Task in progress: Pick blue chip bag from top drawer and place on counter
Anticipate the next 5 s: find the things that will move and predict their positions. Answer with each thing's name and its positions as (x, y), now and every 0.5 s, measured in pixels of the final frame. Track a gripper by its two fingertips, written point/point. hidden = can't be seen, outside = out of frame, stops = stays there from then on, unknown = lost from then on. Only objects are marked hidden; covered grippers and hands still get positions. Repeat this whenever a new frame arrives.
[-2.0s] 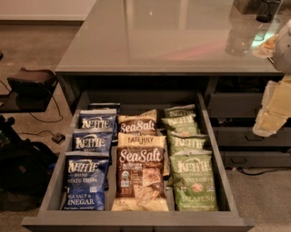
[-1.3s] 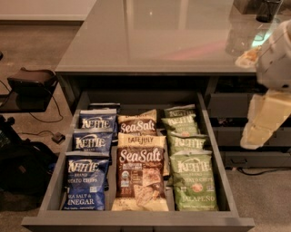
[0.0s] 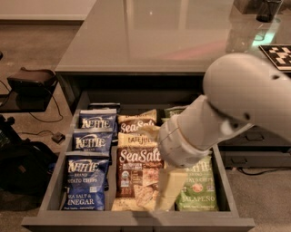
robot gripper: (137, 130)/(161, 210) (108, 138)/(128, 221) (86, 143)/(105, 226) (68, 147)/(87, 228) (60, 146)/(79, 227) (59, 134)/(75, 208) (57, 129)/(70, 196) (63, 133)/(72, 194) (70, 136)/(75, 192) (78, 143)/(80, 196) (82, 148)/(83, 200)

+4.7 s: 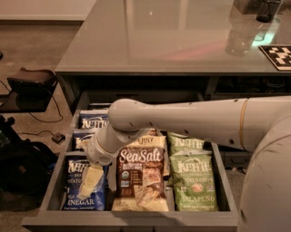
blue chip bag: (85, 182) (85, 182) (85, 183) (85, 184) (85, 186) (84, 188) (80, 190) (80, 188) (98, 171) (119, 150) (133, 132)
robot gripper: (81, 145)/(81, 198) (83, 150)/(84, 202) (83, 154)/(86, 205) (81, 159)/(82, 196) (82, 166)/(80, 192) (82, 171)/(79, 191) (78, 172)/(75, 188) (81, 169)/(79, 181) (108, 150)/(105, 162) (136, 130)/(131, 141) (153, 110)/(147, 123)

